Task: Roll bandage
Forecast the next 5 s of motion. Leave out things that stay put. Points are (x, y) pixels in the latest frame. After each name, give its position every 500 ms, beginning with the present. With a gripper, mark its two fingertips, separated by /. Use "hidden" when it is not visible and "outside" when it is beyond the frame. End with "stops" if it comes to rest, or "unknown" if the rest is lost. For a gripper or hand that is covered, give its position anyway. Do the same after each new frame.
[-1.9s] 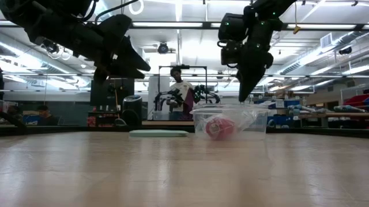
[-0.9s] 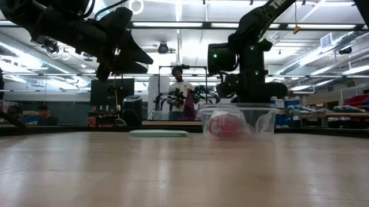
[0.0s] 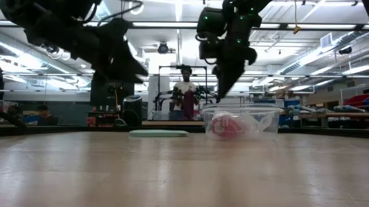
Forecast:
pale green lid: (159, 133) (159, 133) (159, 133) (159, 133) (159, 133) (159, 133) (159, 133) (149, 119) (148, 117) (157, 132) (159, 135)
robot's left gripper: (143, 82)/(148, 75) (113, 117)/(119, 115) (119, 116)/(126, 114) (131, 117)/(138, 111) (135, 129)/(143, 125) (133, 136)/(141, 131) (136, 135)/(141, 132) (140, 133)/(140, 133) (141, 133)/(141, 133) (137, 124)/(137, 123) (142, 111)/(142, 111)
robot's right gripper: (222, 98)/(220, 99) (192, 89)/(191, 90) (182, 95)/(182, 96) (185, 100)/(186, 101) (193, 106)/(193, 107) (185, 105)/(185, 106) (184, 113)/(184, 114) (186, 115)/(186, 116) (186, 115)/(186, 116) (183, 106)/(183, 107) (183, 112)/(182, 112)

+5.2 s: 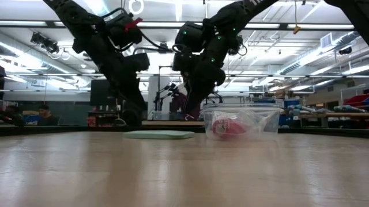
pale green lid: (159, 135) (158, 135) (153, 138) (149, 140) stops
robot's left gripper: (146, 111)/(146, 110) (142, 135)/(144, 135) (126, 140)/(126, 134) (153, 108)/(154, 101) (145, 121)/(149, 114) (140, 108)/(142, 99) (134, 115)/(135, 108) (133, 125)/(135, 120) (137, 131)/(140, 127) (136, 136)/(140, 131) (138, 137)/(143, 131)
robot's right gripper: (186, 113)/(185, 114) (186, 112)/(183, 112) (199, 106)/(194, 108) (198, 95)/(192, 93) (205, 97)/(200, 93) (209, 107)/(206, 101) (196, 114)/(197, 114) (213, 149)/(216, 145) (199, 137)/(197, 128) (196, 134)/(194, 123) (196, 140)/(193, 130)

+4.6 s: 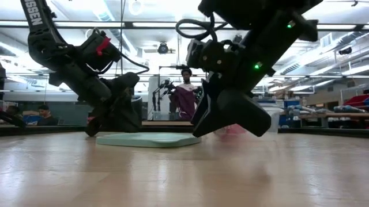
pale green lid: (149, 140) (148, 138) (147, 136) (149, 125) (155, 91) (190, 79) (222, 64) (240, 83) (244, 92) (244, 95) (243, 98)
robot's left gripper: (136, 136)/(141, 131) (141, 135)/(145, 129) (145, 129)/(146, 126) (150, 118)/(151, 117) (155, 107)/(156, 106) (178, 73)/(178, 71) (196, 58)/(197, 57) (209, 76)/(210, 75) (213, 85)/(214, 83) (214, 84)/(215, 82) (211, 93)/(211, 92)
robot's right gripper: (196, 135)/(194, 125) (195, 140)/(192, 130) (194, 141)/(190, 131) (194, 140)/(190, 130) (195, 84)/(192, 79) (234, 68)/(230, 62) (258, 39)/(258, 37) (261, 53)/(262, 53) (264, 85)/(264, 83) (258, 92)/(258, 90) (253, 93)/(252, 93)

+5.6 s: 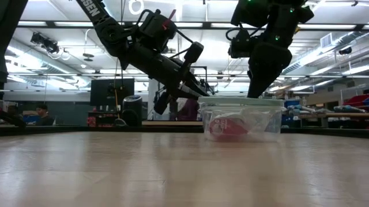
clear plastic container: (242, 122) (244, 122) (244, 122) (242, 122) (242, 122) (243, 122) (243, 122) (244, 122) (245, 122) (247, 122) (251, 122)
pale green lid: (241, 102) (243, 102) (243, 101) (241, 102) (243, 103) (244, 103) (243, 103) (243, 103) (243, 103) (245, 102) (249, 102)
red labelled bottle: (228, 128) (230, 128) (230, 128) (227, 128) (227, 128) (228, 128) (228, 128) (229, 128) (229, 128) (232, 128) (237, 128)
robot's left gripper: (208, 99)/(209, 98) (206, 103)/(210, 99) (202, 101)/(205, 96) (199, 106)/(202, 101) (203, 100)/(206, 95) (201, 103)/(204, 97) (198, 107)/(201, 101) (196, 109)/(200, 103) (199, 105)/(202, 100) (199, 105)/(203, 99) (202, 102)/(205, 96)
robot's right gripper: (250, 104)/(249, 105) (253, 105)/(252, 106) (254, 104)/(253, 104) (253, 83)/(250, 82) (271, 84)/(266, 82) (261, 92)/(259, 90) (283, 101)/(282, 99) (291, 102)/(289, 102) (296, 86)/(289, 84) (284, 105)/(277, 96) (289, 101)/(286, 97)

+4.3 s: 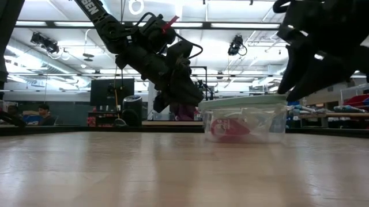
clear plastic container: (245, 122) (249, 122) (255, 122) (257, 122) (257, 122) stops
pale green lid: (243, 102) (248, 102) (254, 102) (256, 95) (258, 102) (259, 105) stops
red labelled bottle: (229, 128) (235, 128) (241, 128) (244, 128) (249, 128) (253, 128) stops
white bandage in clear wrap: (251, 121) (254, 121) (257, 121) (258, 121) stops
robot's left gripper: (199, 105)/(203, 99) (200, 104)/(203, 98) (202, 101)/(205, 95) (203, 99)/(206, 92) (204, 97)/(206, 90) (205, 95)/(206, 88) (206, 92)/(206, 86) (208, 90)/(209, 82) (210, 88)/(211, 81) (212, 84)/(212, 77) (223, 74)/(225, 68)
robot's right gripper: (288, 100)/(280, 93) (287, 101)/(281, 94) (295, 101)/(292, 97) (297, 86)/(294, 83) (303, 99)/(300, 96) (303, 102)/(300, 99) (303, 100)/(300, 97) (309, 107)/(304, 103) (306, 97)/(298, 89) (312, 92)/(305, 84) (314, 81)/(311, 74)

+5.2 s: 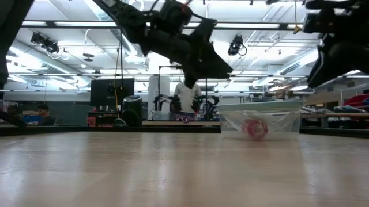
clear plastic container: (260, 122) (260, 122) (250, 122) (233, 122) (223, 122) (219, 122) stops
pale green lid: (259, 106) (259, 106) (251, 105) (232, 105) (222, 103) (217, 103) stops
red labelled bottle: (255, 128) (255, 128) (241, 128) (221, 128) (213, 128) (210, 128) stops
white bandage in clear wrap: (260, 122) (260, 122) (251, 122) (238, 122) (229, 121) (225, 121) stops
robot's left gripper: (229, 77)/(232, 72) (234, 95)/(237, 91) (227, 106)/(230, 102) (220, 109)/(222, 105) (220, 94)/(222, 90) (224, 64)/(225, 58) (230, 37)/(232, 29) (193, 84)/(197, 81) (164, 97)/(167, 94) (167, 102)/(170, 99) (167, 108)/(169, 107)
robot's right gripper: (310, 86)/(309, 82) (316, 108)/(317, 107) (290, 109)/(290, 109) (279, 115)/(278, 117) (265, 103)/(265, 106) (275, 105)/(274, 105) (282, 126)/(281, 125) (278, 128)/(277, 127) (273, 125)/(272, 124) (259, 117)/(258, 117) (270, 122)/(270, 121)

